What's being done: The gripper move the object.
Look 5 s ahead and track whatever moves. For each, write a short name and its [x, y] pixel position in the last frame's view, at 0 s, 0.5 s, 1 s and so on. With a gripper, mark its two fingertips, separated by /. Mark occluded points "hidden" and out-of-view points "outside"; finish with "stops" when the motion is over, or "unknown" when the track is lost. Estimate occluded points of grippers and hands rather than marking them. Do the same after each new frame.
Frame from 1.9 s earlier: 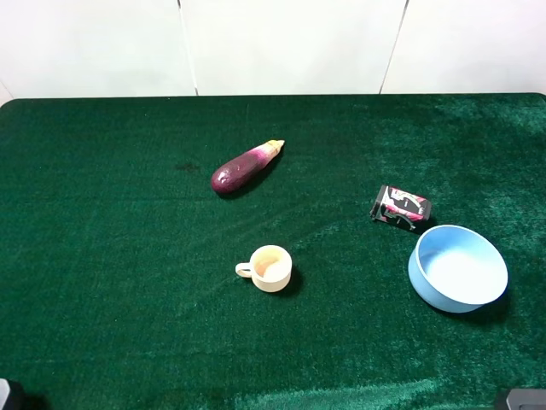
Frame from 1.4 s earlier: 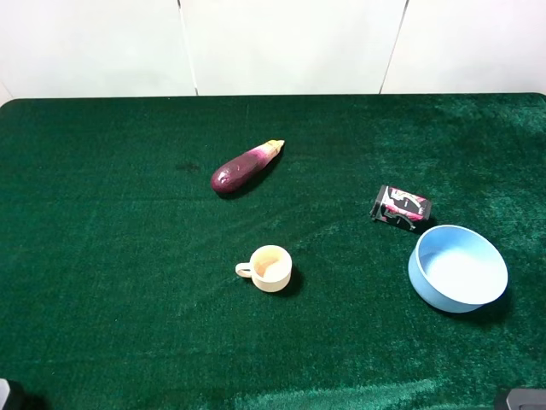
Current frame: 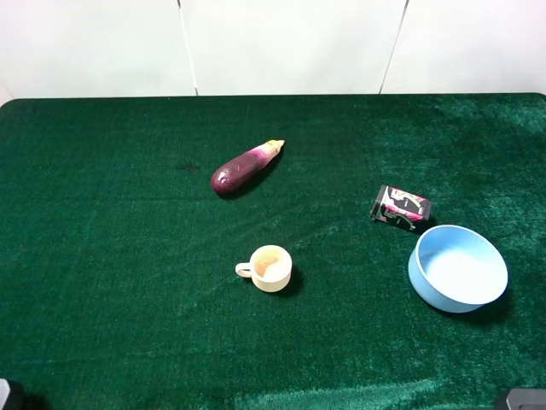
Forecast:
black and pink box: [401, 208] [401, 208] [401, 208] [401, 208] [401, 208] [401, 208] [401, 208] [403, 206] [409, 201] [398, 186] [340, 157]
black robot gripper: outside [473, 169]/[490, 153] [430, 160]/[444, 138] [417, 182]/[427, 157] [403, 205]/[411, 175] [396, 217]/[405, 185] [394, 224]/[403, 191] [395, 227]/[404, 197] [400, 221]/[410, 195] [390, 207]/[399, 181] [335, 178]/[342, 154]

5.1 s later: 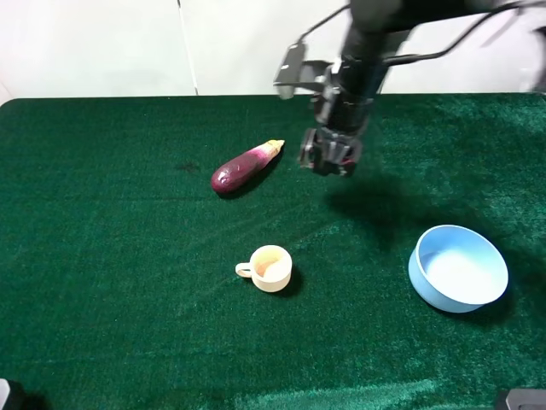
black and pink box: [329, 152] [283, 175] [237, 197] [191, 219] [189, 222] stops
black robot gripper: [325, 173]/[331, 149] [278, 197]/[282, 171] [231, 221]/[233, 192] [184, 244]/[184, 214] [182, 246]/[181, 212] [182, 247]/[181, 209] [188, 227]/[187, 190] [226, 191]/[228, 161] [316, 193]/[327, 156] [440, 265]/[483, 179] [516, 299]/[544, 218]

